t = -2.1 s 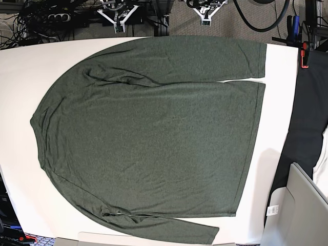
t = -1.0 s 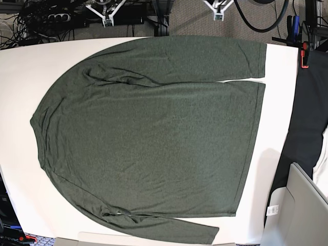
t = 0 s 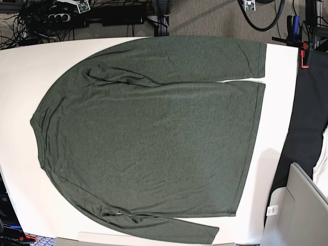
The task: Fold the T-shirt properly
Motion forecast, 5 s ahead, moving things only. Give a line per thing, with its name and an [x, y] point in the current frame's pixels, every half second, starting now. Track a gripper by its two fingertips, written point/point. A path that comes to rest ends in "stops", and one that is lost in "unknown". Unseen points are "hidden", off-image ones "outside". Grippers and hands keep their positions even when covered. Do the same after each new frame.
robot's left gripper: [245, 2]/[244, 2] [260, 16]/[259, 16] [265, 33]/[265, 33] [265, 44]/[264, 44] [268, 55]/[256, 58] [272, 58]/[258, 62] [271, 51]/[258, 56] [258, 51]/[245, 54] [253, 58]/[251, 58] [252, 60]/[251, 60] [253, 62]/[252, 62]
robot's right gripper: [85, 9]/[84, 9] [76, 14]/[75, 14] [74, 19]/[73, 19] [56, 28]/[56, 28] [53, 41]/[52, 41] [52, 47]/[51, 47] [52, 48]/[51, 48] [51, 49]/[50, 50] [51, 51]/[50, 52] [53, 56]/[45, 58] [64, 58]/[53, 58]

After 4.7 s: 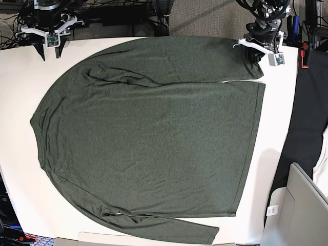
dark green long-sleeved T-shirt: [152, 133] [152, 133] [152, 133] [152, 133] [152, 133] [150, 132] [147, 137] [145, 143] stops
robot's left gripper: [252, 61]/[251, 61] [252, 62]/[252, 62] [252, 62]/[252, 62] [252, 62]/[251, 62] [252, 62]/[251, 62] [253, 57]/[252, 57] [257, 50]/[256, 50] [258, 94]/[257, 94] [255, 110]/[254, 110] [252, 91]/[244, 93] [254, 69]/[241, 71]
robot's right gripper: [58, 54]/[46, 56] [69, 64]/[59, 63] [81, 69]/[72, 66] [83, 70]/[75, 66] [81, 73]/[81, 72] [68, 64]/[68, 64] [64, 58]/[63, 58] [55, 86]/[55, 86] [53, 99]/[52, 98] stops

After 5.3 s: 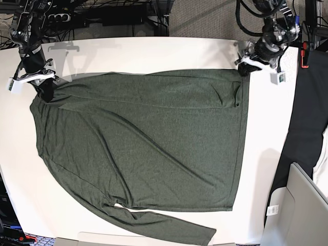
dark green long-sleeved T-shirt: [144, 146] [144, 146] [145, 140] [146, 135] [147, 131] [148, 142] [147, 152] stops
robot's left gripper: [252, 69]/[241, 72] [249, 71]/[238, 76] [236, 81]/[233, 83] [252, 72]/[251, 72] [259, 54]/[258, 54] [267, 83]/[267, 84] [254, 104]/[253, 104] [251, 108]/[251, 109] [251, 110]/[249, 111] [261, 91]/[253, 96] [254, 83]/[246, 88]
robot's right gripper: [53, 98]/[52, 98] [53, 98]/[52, 98] [53, 98]/[53, 98] [55, 92]/[54, 91] [65, 68]/[64, 68] [58, 102]/[58, 101] [53, 124]/[53, 123] [66, 136]/[65, 136] [66, 133]/[65, 132] [70, 122]/[63, 119] [73, 107]/[65, 106]

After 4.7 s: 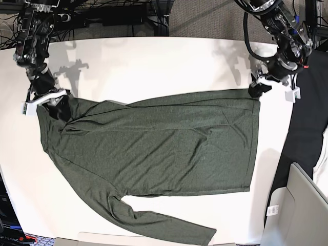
dark green long-sleeved T-shirt: [147, 153] [147, 153] [147, 153] [147, 153] [147, 153] [147, 148] [147, 140] [147, 132] [149, 124] [150, 119] [151, 118]
robot's left gripper: [261, 89]/[252, 94] [252, 88]/[245, 94] [245, 97]/[243, 98] [244, 96]/[244, 96] [245, 96]/[244, 96] [245, 96]/[244, 96] [248, 86]/[248, 86] [260, 77]/[260, 77] [269, 64]/[269, 64] [270, 58]/[270, 58] [271, 58]/[269, 59]
robot's right gripper: [71, 117]/[63, 116] [68, 102]/[60, 100] [67, 91]/[59, 90] [57, 87]/[50, 85] [51, 92]/[47, 88] [48, 106]/[45, 102] [49, 96]/[49, 96] [38, 74]/[38, 73] [37, 69]/[37, 68] [39, 60]/[38, 60] [41, 59]/[38, 55]

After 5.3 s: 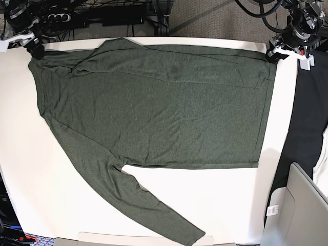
robot's left gripper: [272, 57]/[269, 60] [272, 57]/[268, 60] [272, 57]/[268, 60] [272, 57]/[268, 60] [272, 57]/[268, 60] [272, 57]/[268, 60] [271, 57]/[267, 60] [282, 66]/[277, 68] [285, 100]/[279, 103] [263, 142]/[257, 146] [258, 156]/[252, 159]
robot's right gripper: [44, 56]/[40, 53] [86, 62]/[80, 61] [104, 54]/[98, 53] [105, 54]/[99, 53] [110, 59]/[107, 58] [107, 67]/[107, 67] [97, 86]/[97, 86] [97, 89]/[93, 89] [70, 112]/[64, 113] [46, 143]/[40, 142] [47, 152]/[41, 151]

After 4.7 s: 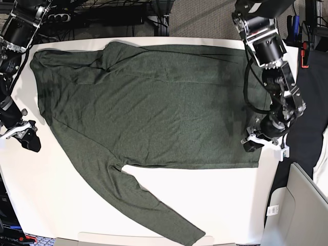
dark green long-sleeved T-shirt: [151, 118] [151, 118] [151, 118] [151, 118] [151, 118] [150, 117] [150, 117] [150, 117] [151, 117] [152, 116] [152, 111]
robot's left gripper: [253, 146]/[247, 148] [257, 156]/[250, 159] [267, 151]/[257, 158] [254, 150]/[242, 155] [242, 151]/[241, 151] [246, 144]/[245, 144] [247, 145]/[246, 145] [247, 145]/[246, 145] [247, 145]/[246, 145] [249, 146]/[248, 147] [261, 140]/[260, 140]
robot's right gripper: [41, 148]/[36, 146] [48, 150]/[42, 149] [50, 144]/[44, 143] [58, 143]/[52, 142] [57, 143]/[51, 143] [52, 153]/[45, 152] [69, 158]/[61, 159] [69, 150]/[56, 150] [77, 149]/[69, 149] [77, 143]/[77, 143] [66, 130]/[65, 130]

